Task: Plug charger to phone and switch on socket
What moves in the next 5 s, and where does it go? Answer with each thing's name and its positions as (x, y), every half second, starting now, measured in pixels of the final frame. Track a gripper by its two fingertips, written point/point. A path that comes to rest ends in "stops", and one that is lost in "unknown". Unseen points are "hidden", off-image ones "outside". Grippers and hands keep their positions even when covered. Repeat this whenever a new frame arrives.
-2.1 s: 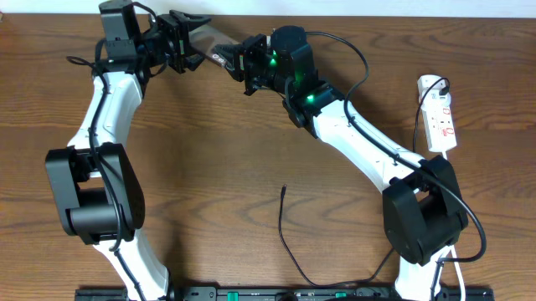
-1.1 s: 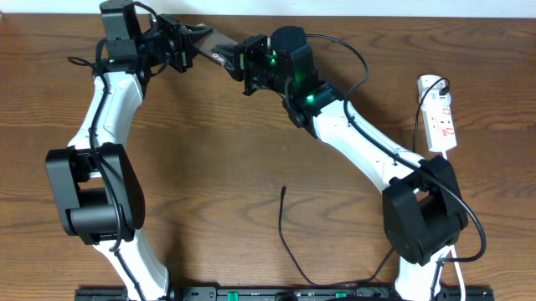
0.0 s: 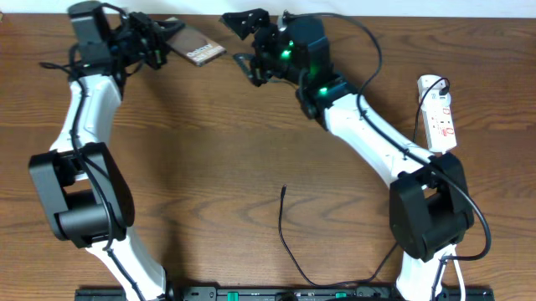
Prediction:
Galaxy smartphone: (193, 42) (175, 48) (158, 54) stops
black charging cable: (368, 212) (368, 212) (368, 212) (368, 212) (368, 212) (368, 212) (368, 212) (368, 212) (368, 212) (362, 207) (348, 193)
robot's left gripper: (184, 24)/(184, 23) (161, 23)/(160, 22) (163, 28)/(163, 27) stops
robot's right gripper: (227, 20)/(236, 55) (256, 53)/(275, 77) (268, 130)/(304, 142) (257, 158)/(296, 163) (262, 181)/(299, 189) (257, 197)/(290, 203) (264, 198)/(283, 201) (267, 198)/(285, 202) (275, 199)/(278, 200) (270, 194)/(270, 194) (231, 162)/(231, 162)

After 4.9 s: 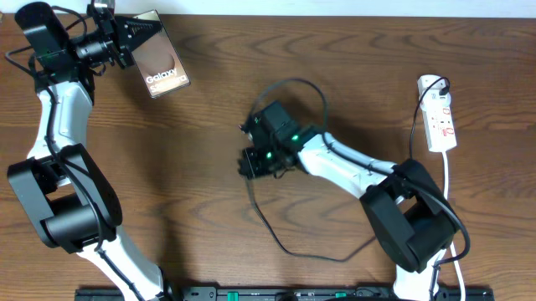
Galaxy smartphone: (158, 54) (158, 54) (162, 53) (182, 53) (191, 54) (197, 54) stops
black charging cable: (350, 195) (343, 187) (337, 180) (333, 175) (331, 169) (328, 165) stops
robot's left gripper: (163, 28)/(163, 27) (163, 28)/(163, 27) (163, 28)/(163, 27) (190, 27)/(190, 27) (200, 28)/(200, 28) (207, 29)/(206, 29) (207, 29)/(207, 28) (211, 30)/(211, 30) stops
robot's right gripper: (240, 171)/(240, 171) (236, 157)/(236, 157) (224, 146)/(224, 146) (221, 141)/(221, 141) (218, 132)/(218, 132) (215, 121)/(215, 121) (210, 124)/(210, 124) (209, 124)/(209, 124) (210, 123)/(210, 123) (213, 120)/(213, 120) (214, 118)/(214, 118)

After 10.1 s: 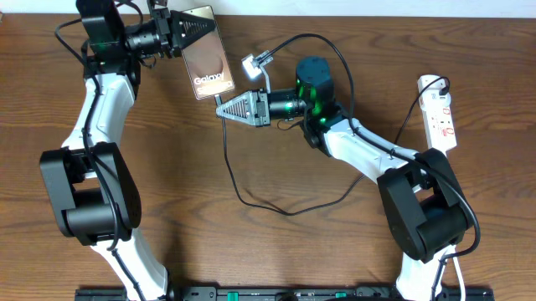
Galaxy smartphone: (207, 53) (208, 52) (208, 52) (207, 56) (197, 55) (196, 69) (200, 88) (203, 108) (200, 135) (194, 148) (191, 157)
black charging cable: (327, 161) (327, 161) (327, 161) (326, 163) (324, 161) (326, 165) (330, 173) (333, 181) (333, 193) (332, 197) (332, 199)
robot's left gripper: (217, 28)/(217, 27) (218, 28)/(218, 27) (218, 27)/(218, 27) (218, 32)/(218, 31) (207, 30)/(206, 30) (204, 40)/(204, 40) (204, 63)/(204, 62) (205, 88)/(205, 87) (199, 116)/(200, 116) (191, 133)/(191, 132) (186, 141)/(187, 140)
robot's right gripper: (219, 110)/(219, 110) (220, 108)/(220, 108) (221, 107)/(221, 107) (223, 96)/(229, 93) (222, 96)/(230, 92) (226, 93)/(234, 90) (235, 86)/(243, 83) stops

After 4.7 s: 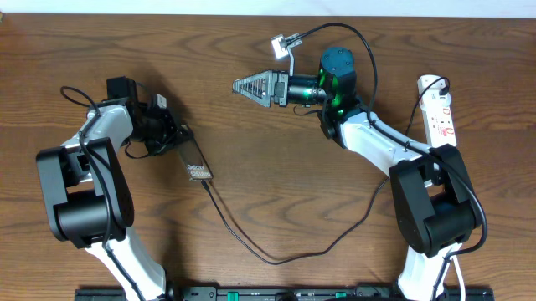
Galaxy smartphone: (192, 154) (191, 159) (190, 161) (198, 158) (207, 156) stops
robot's left gripper: (189, 136)/(189, 135) (185, 142)/(187, 141) (184, 143)/(188, 140) (182, 147)/(191, 140) (177, 149)/(195, 136) (174, 146)/(197, 129) (168, 104)/(197, 96) (172, 89)/(205, 88) stops
robot's right gripper: (235, 86)/(243, 84) (235, 86)/(243, 84) (235, 86)/(243, 84) (235, 86)/(243, 84) (235, 86)/(243, 84) (235, 86)/(243, 84) (244, 89)/(258, 95) (266, 61)/(279, 70) outside/(312, 15) outside/(399, 10) (495, 45)/(531, 70)

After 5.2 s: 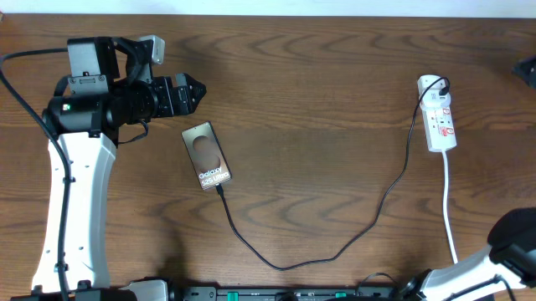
robot's right gripper: (518, 66)/outside (475, 94)/(494, 107) (436, 99)/(455, 106) (431, 100)/(454, 106) (425, 100)/(448, 107) (424, 99)/(446, 110) stops

